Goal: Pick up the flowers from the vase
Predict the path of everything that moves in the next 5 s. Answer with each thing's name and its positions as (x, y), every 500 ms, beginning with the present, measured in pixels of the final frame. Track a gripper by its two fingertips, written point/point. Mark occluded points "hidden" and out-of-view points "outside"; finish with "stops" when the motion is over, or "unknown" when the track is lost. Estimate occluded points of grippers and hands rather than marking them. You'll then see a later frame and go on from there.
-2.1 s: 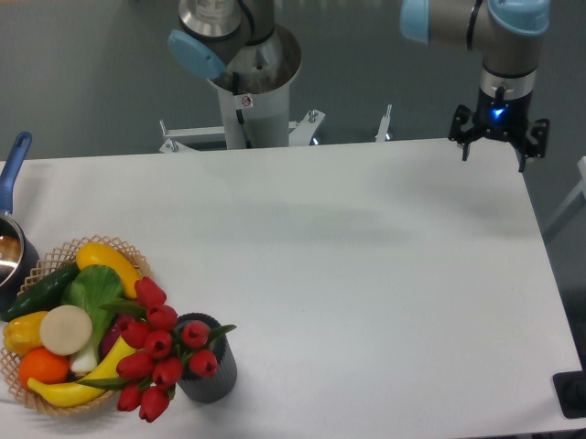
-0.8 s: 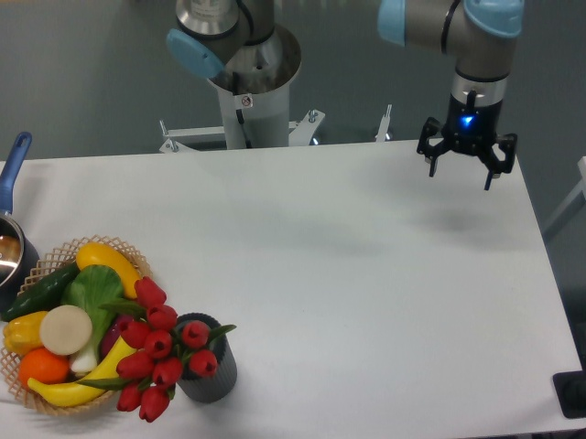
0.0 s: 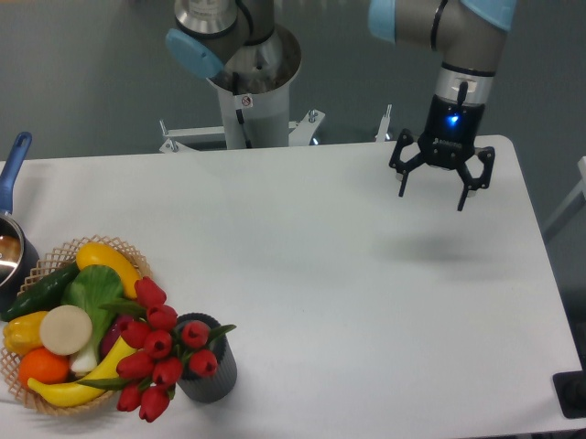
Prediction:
gripper: (457, 209)/(403, 196) (435, 224)/(381, 207) (405, 233)/(352, 209) (358, 258)/(308, 227) (314, 281)/(269, 244) (287, 302)/(245, 260) (264, 327)/(226, 281) (235, 348)/(199, 299) (215, 360)/(181, 309) (202, 371)/(168, 320) (179, 360)/(168, 342)

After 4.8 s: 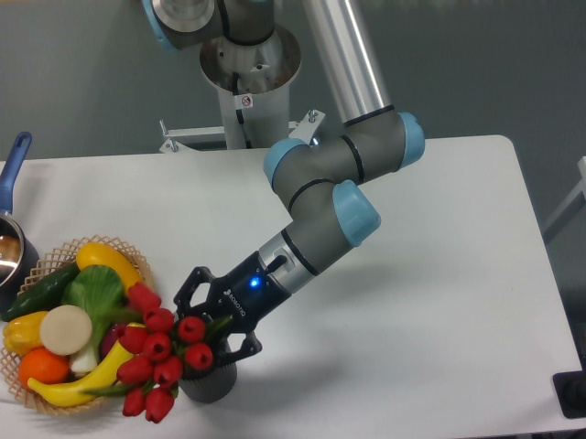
red tulip bouquet: (160, 352) (159, 345) (166, 325) (174, 306) (182, 288) (200, 273) (217, 257) (255, 245) (343, 257) (396, 257) (432, 252)
gripper: (184, 365)/(166, 337) (177, 353)/(169, 341) (179, 332)/(170, 320) (189, 312)/(180, 299) (189, 302)/(179, 288) (205, 290)/(194, 275) (212, 279)/(200, 263) (246, 267)/(233, 251) (333, 275)/(317, 262) (396, 280)/(378, 272) (436, 251)/(420, 247)

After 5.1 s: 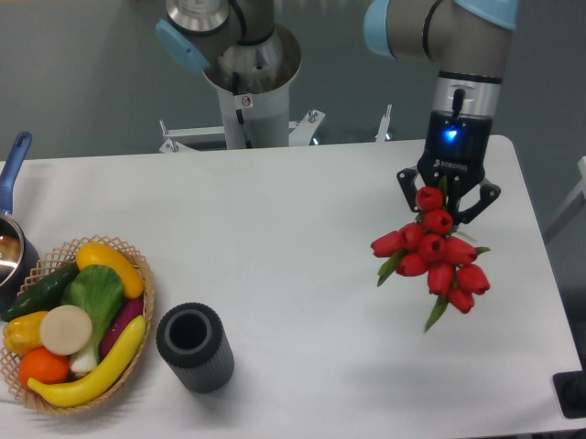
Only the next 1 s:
red tulip bouquet: (435, 252) (456, 238) (459, 221)
gripper: (438, 250)/(422, 246) (463, 222)/(449, 219) (470, 198)/(454, 195)

